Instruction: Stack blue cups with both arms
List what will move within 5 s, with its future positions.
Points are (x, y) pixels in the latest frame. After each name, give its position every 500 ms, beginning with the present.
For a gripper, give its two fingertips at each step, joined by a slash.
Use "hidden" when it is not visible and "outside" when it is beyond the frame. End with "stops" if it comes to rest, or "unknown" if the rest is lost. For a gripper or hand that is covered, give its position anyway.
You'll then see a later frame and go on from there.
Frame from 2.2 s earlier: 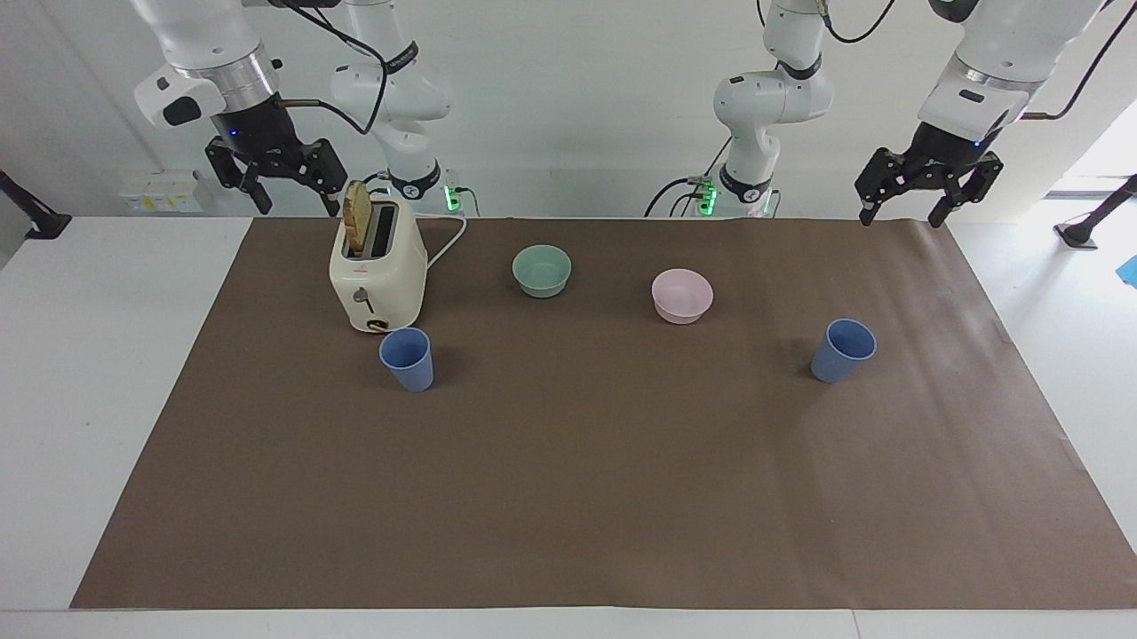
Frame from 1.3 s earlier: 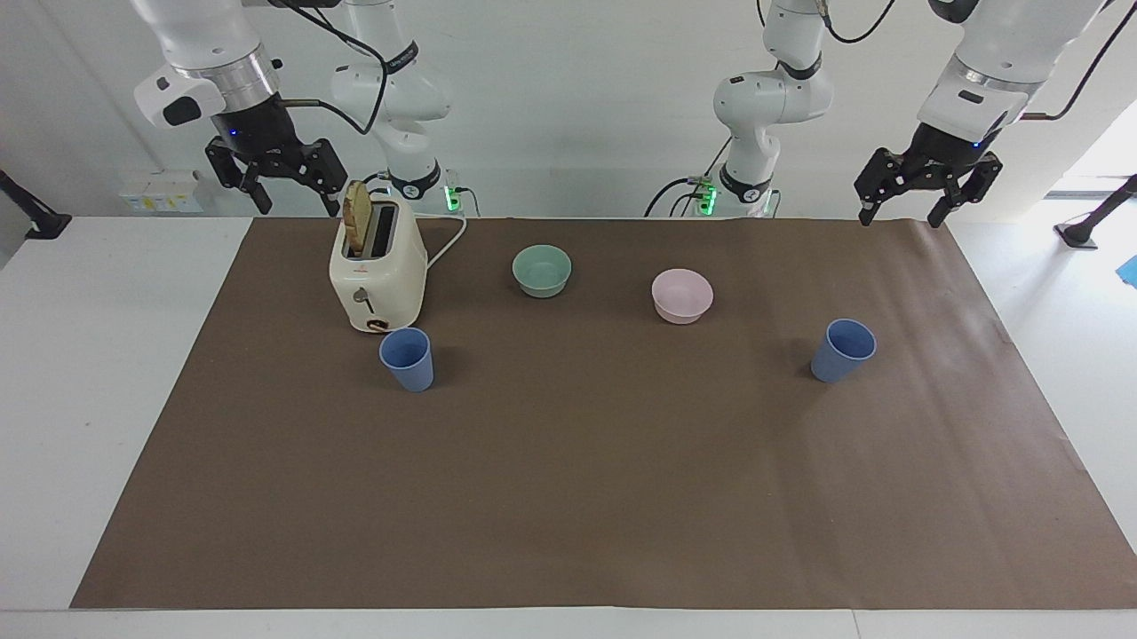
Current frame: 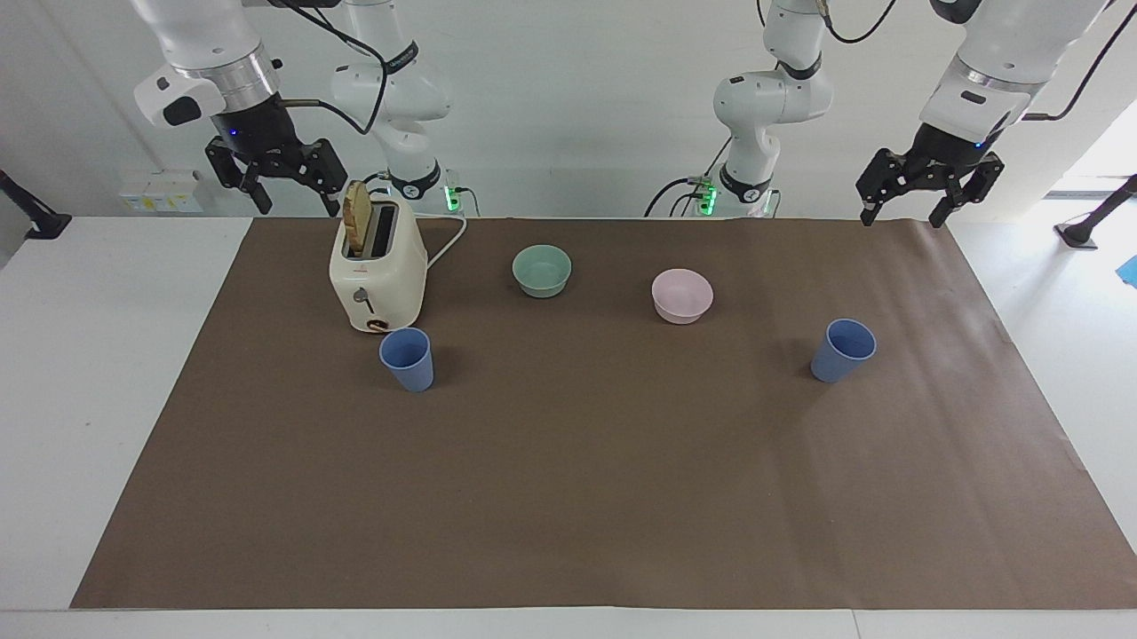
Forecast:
blue cup: (844, 350) (844, 350) (844, 350) (844, 350) (844, 350) (841, 350) (844, 352) (823, 353) (732, 357) (642, 367) (619, 366)
robot's left gripper: (872, 221)/(935, 221) (896, 236)/(957, 233) (914, 294)/(967, 287) (875, 326)/(921, 319) (848, 337)/(892, 330) (859, 341)/(869, 339) (880, 345)/(882, 345) (797, 344)/(800, 343) (684, 354)/(687, 353) (639, 363)/(641, 362) (633, 355)/(635, 355)

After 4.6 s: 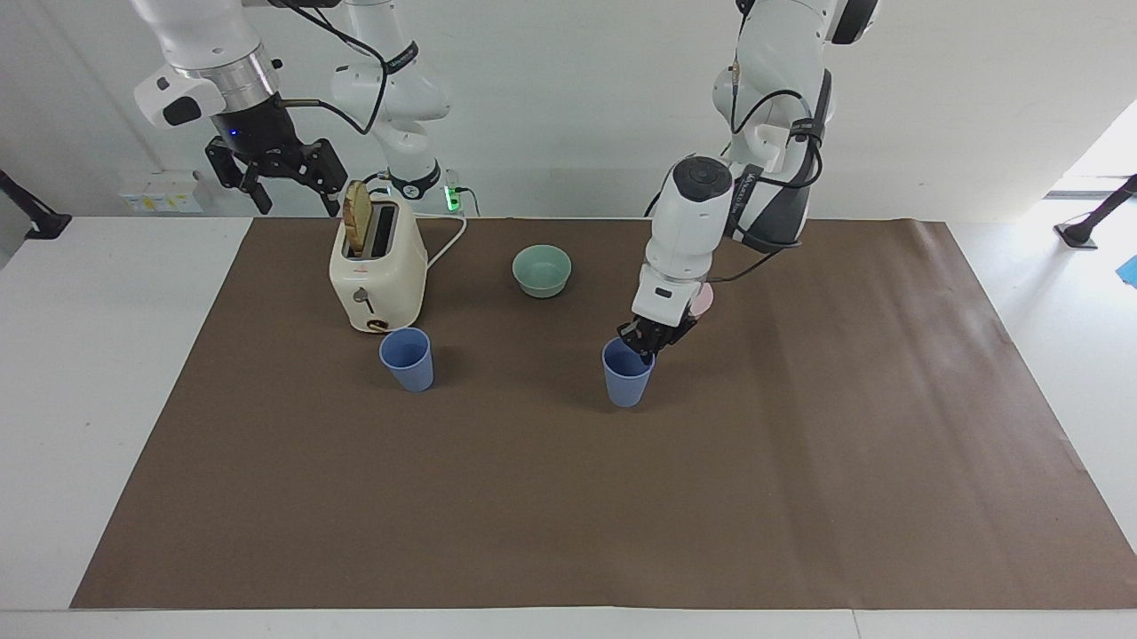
blue cup: (407, 359) (407, 359) (407, 359) (407, 359) (407, 359) (407, 359) (407, 359) (407, 359) (412, 358) (424, 353) (487, 333)
robot's left gripper: (635, 361)/(638, 360) (632, 356)/(635, 356) (624, 357)/(654, 351) (700, 345)/(751, 336) (790, 333)/(845, 328) (847, 312)/(905, 312) (875, 240)/(940, 241) (877, 218)/(943, 219) (873, 213)/(938, 215) stops
robot's right gripper: (269, 209)/(332, 212) (269, 209)/(332, 212) (270, 209)/(333, 212) (284, 257)/(344, 260) (320, 326)/(374, 329) (346, 350)/(398, 351) (354, 357)/(404, 358) (367, 365)/(397, 366) (382, 366)/(385, 366) (407, 344)/(410, 344) (489, 324)/(492, 324)

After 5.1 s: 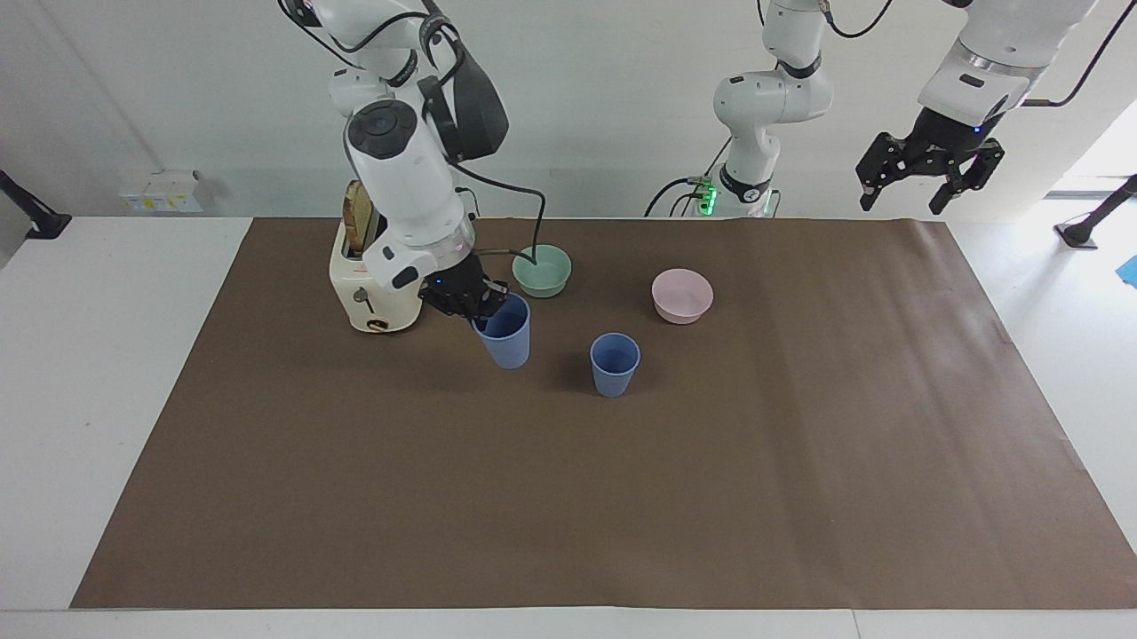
blue cup: (504, 330) (561, 320) (611, 322) (619, 329) (617, 338) (615, 344) (616, 355) stops
robot's right gripper: (497, 323)/(500, 323) (561, 311)/(564, 311) (593, 320)/(596, 320) (593, 324)/(596, 323) (590, 332)/(593, 332) (589, 340)/(592, 340) (578, 343)/(605, 343) (530, 342)/(584, 346) (428, 328)/(488, 328) (337, 311)/(405, 306) (309, 267)/(379, 265)

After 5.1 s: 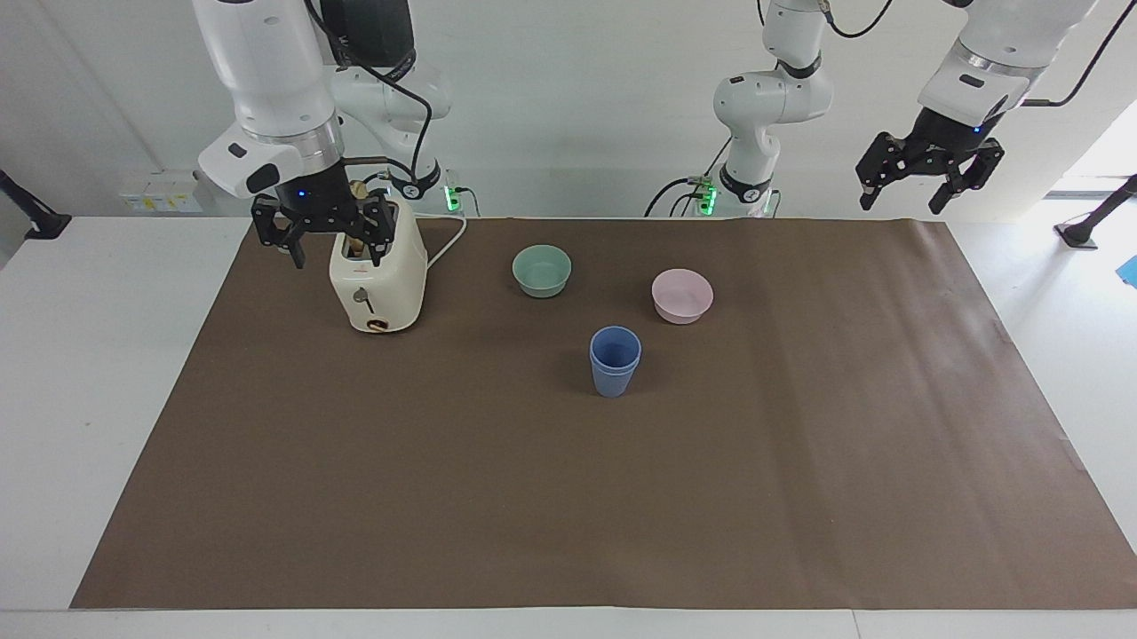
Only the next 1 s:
robot's right gripper: (301, 261)/(370, 260) (282, 255)/(349, 255) (278, 232)/(346, 233)

